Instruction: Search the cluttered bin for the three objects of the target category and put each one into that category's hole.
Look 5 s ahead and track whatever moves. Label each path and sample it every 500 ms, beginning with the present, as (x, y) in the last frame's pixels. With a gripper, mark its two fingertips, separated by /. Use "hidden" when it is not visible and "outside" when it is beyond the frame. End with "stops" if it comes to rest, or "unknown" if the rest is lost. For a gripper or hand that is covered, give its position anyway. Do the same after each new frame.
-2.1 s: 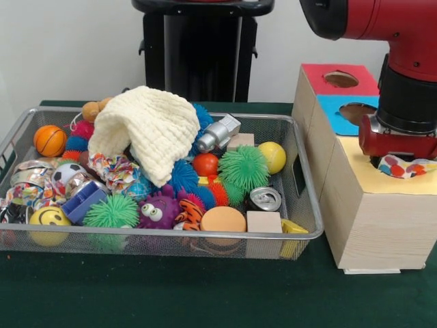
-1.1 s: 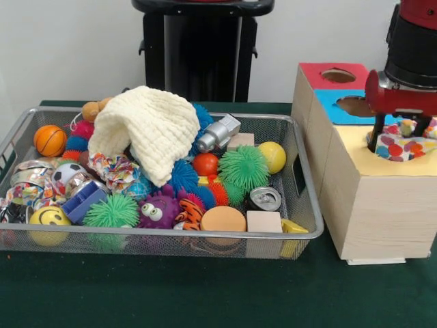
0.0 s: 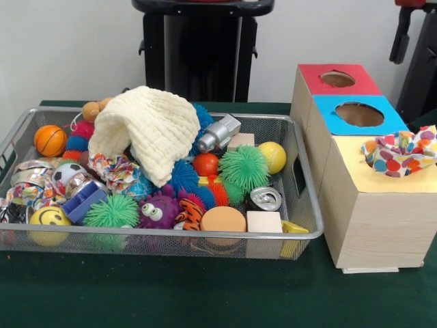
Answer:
gripper: (431, 66)/(398, 64) (416, 83)/(383, 81) (403, 110)/(370, 108) (421, 113)/(390, 112) (397, 118)/(365, 116) (269, 135)/(235, 128) (203, 143)/(167, 133) (214, 158)/(178, 150) (186, 164)/(151, 157) (109, 169)/(74, 162) (95, 163)/(59, 156)

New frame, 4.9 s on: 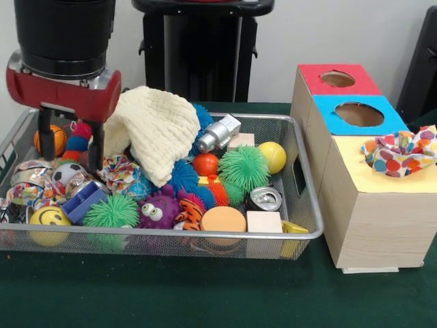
gripper: (85, 168)/(49, 161) (135, 145)/(99, 139) (160, 138)/(124, 133) (178, 148)/(142, 144) (184, 147)/(147, 144) (169, 150)/(131, 147) (160, 143)/(121, 140) (161, 148)/(122, 145) (134, 178)/(95, 176) (114, 181)/(77, 181) (149, 143)/(115, 143)

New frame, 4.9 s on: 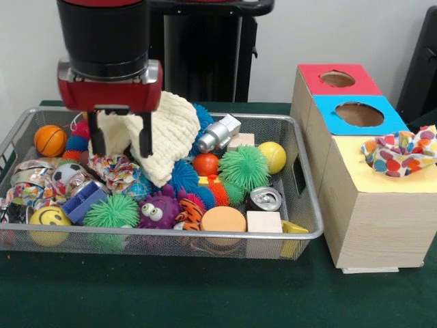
gripper: (130, 164)/(95, 164) (154, 137)/(121, 138) (147, 152)/(114, 153) (130, 153)/(97, 153) (105, 170)/(73, 170) (102, 187)/(71, 187) (123, 186)/(92, 187) (131, 153)/(100, 154) (104, 133)/(72, 132) (115, 127)/(86, 127) (130, 123)/(102, 123)

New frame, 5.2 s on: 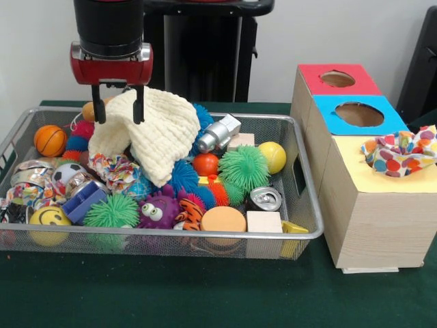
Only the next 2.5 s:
gripper: (130, 122)/(102, 123) (129, 125)/(101, 126) (127, 141)/(95, 142) (126, 180)/(93, 181) (142, 226)/(113, 228) (140, 228)/(111, 230)

